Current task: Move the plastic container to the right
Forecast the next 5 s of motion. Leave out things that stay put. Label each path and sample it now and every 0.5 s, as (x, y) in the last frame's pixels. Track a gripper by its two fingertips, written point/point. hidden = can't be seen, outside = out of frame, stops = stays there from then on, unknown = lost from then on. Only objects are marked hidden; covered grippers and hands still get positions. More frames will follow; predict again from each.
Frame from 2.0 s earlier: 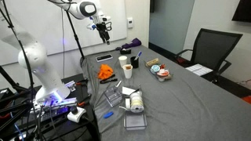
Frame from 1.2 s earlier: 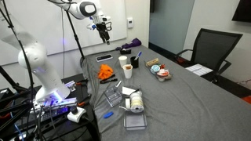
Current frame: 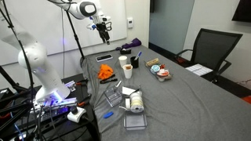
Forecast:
gripper: (109, 44)/(105, 42) (109, 44)/(105, 42) (109, 44)/(105, 42) (109, 44)/(105, 42) (109, 44)/(105, 42) (109, 44)/(105, 42) (113, 46)/(112, 43) (121, 49)/(123, 45) (127, 50)/(132, 46) (131, 48)/(138, 43) (132, 48)/(139, 43)

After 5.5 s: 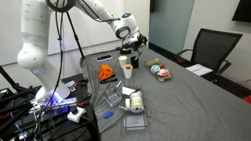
gripper: (139, 52)/(145, 46) (143, 60)/(150, 54) (145, 65)/(152, 60) (144, 66)/(151, 62) (142, 67)/(150, 63) (142, 66)/(150, 62) (144, 68)/(151, 64) (144, 68)/(151, 64) (144, 68)/(150, 65) (145, 68)/(147, 67) (146, 67)/(147, 67)

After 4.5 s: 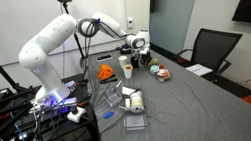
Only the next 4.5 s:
clear plastic container with snack cups: (158, 70) (158, 70) (160, 72) (159, 75) (157, 78) (155, 81) (155, 83) (155, 85) stops
gripper: (145, 68)/(147, 67) (146, 67)/(147, 67) (148, 69)/(149, 69) (147, 73)/(148, 73) (143, 74)/(143, 73) (141, 77)/(141, 77) (141, 79)/(141, 79) (141, 81)/(141, 81) (142, 80)/(146, 77) (140, 75)/(147, 69)

